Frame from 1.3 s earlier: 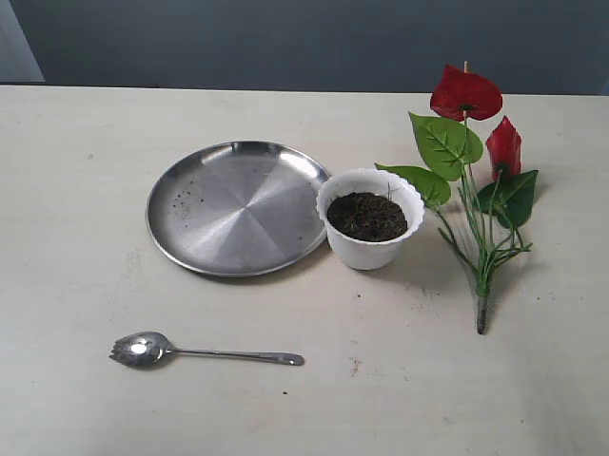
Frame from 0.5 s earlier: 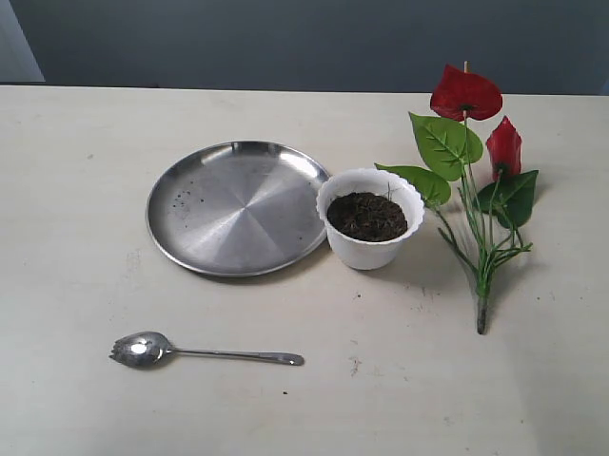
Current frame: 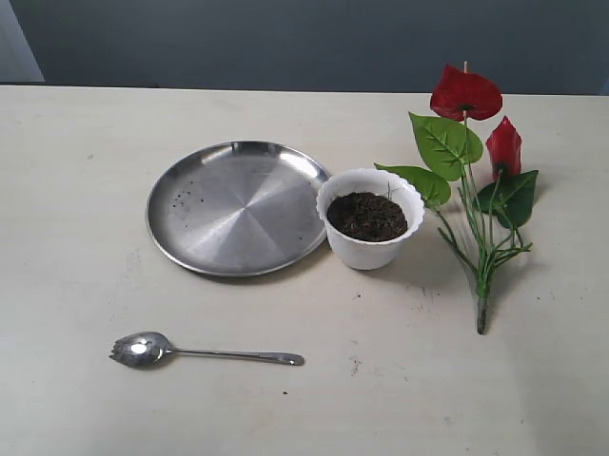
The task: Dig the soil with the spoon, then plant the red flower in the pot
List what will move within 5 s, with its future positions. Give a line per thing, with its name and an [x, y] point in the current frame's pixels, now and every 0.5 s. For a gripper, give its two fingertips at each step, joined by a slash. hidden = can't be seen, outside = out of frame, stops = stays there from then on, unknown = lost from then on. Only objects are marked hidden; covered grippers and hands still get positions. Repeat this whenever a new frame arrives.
metal spoon: [205, 352] [205, 352] [205, 352] [205, 352] [205, 352] [204, 347] [200, 319] [196, 292] [193, 270] hidden hidden
robot's right gripper: outside outside [301, 302]/[304, 294] [212, 363]/[223, 321] [231, 378]/[239, 337] [229, 375]/[236, 336] [229, 376]/[235, 340] [227, 359]/[228, 354] [251, 244]/[251, 239] [402, 164]/[402, 159] [483, 178]/[482, 173]

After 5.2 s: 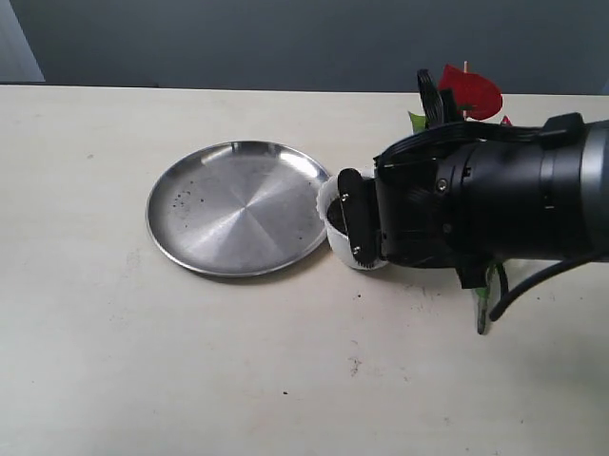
metal spoon: hidden hidden hidden [404, 211] [293, 169] [257, 172] [249, 189] [240, 207] stops
robot's right gripper: [465, 185]/[464, 180] [469, 181]/[468, 177] [477, 202]/[477, 198] [473, 216]/[473, 211] [285, 150]/[288, 147] [240, 212]/[243, 209] [255, 211]/[262, 205] [238, 196]/[257, 184] [375, 90]/[402, 76] [466, 164]/[529, 159] [454, 183]/[503, 182]

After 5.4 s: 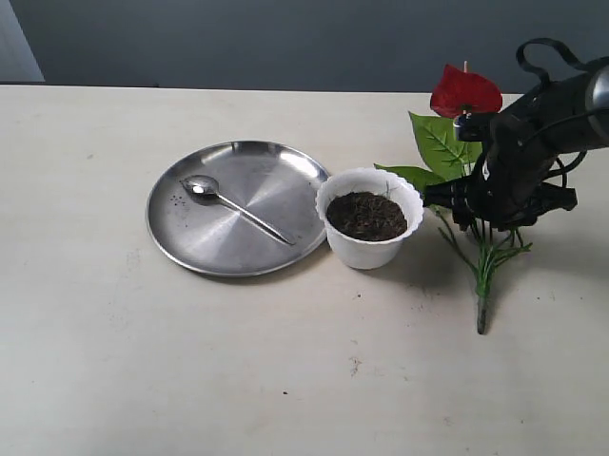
red flower with green leaves: [468, 188] [483, 138] [429, 73] [383, 28] [372, 61] [362, 95] [365, 96] [364, 95] [342, 100] stops
robot's right gripper: [461, 220]/[499, 220] [493, 175]/[496, 174] [440, 30]/[443, 29] [400, 2]/[403, 2] [409, 23]/[412, 22] [363, 109]/[365, 108] [358, 119]/[361, 118] [368, 113]/[371, 112] [351, 108]/[353, 107] [346, 124]/[348, 123] [340, 146]/[342, 145]

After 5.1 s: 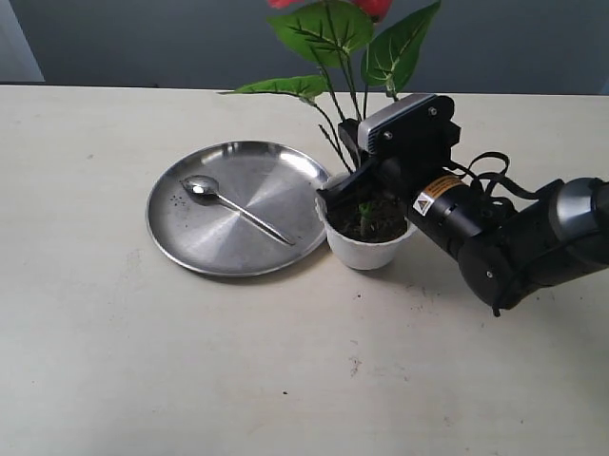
red flower with green leaves: [342, 101] [343, 102] [350, 104] [319, 110] [324, 105] stops
robot's right gripper: [340, 147]/[342, 145] [341, 151]/[343, 150] [335, 173]/[352, 161] [339, 217]/[364, 198] [343, 210]/[368, 191] [347, 214]/[373, 194] [357, 219]/[383, 200] [369, 215]/[398, 196] [382, 219]/[417, 197] [393, 359]/[425, 333] [574, 281]/[599, 270]

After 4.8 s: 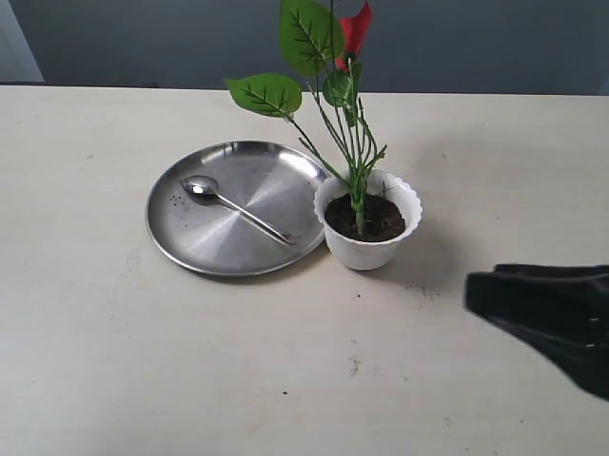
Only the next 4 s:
robot's right gripper: [462, 297]/[491, 285] [588, 295]/outside [600, 295]/outside outside outside stops

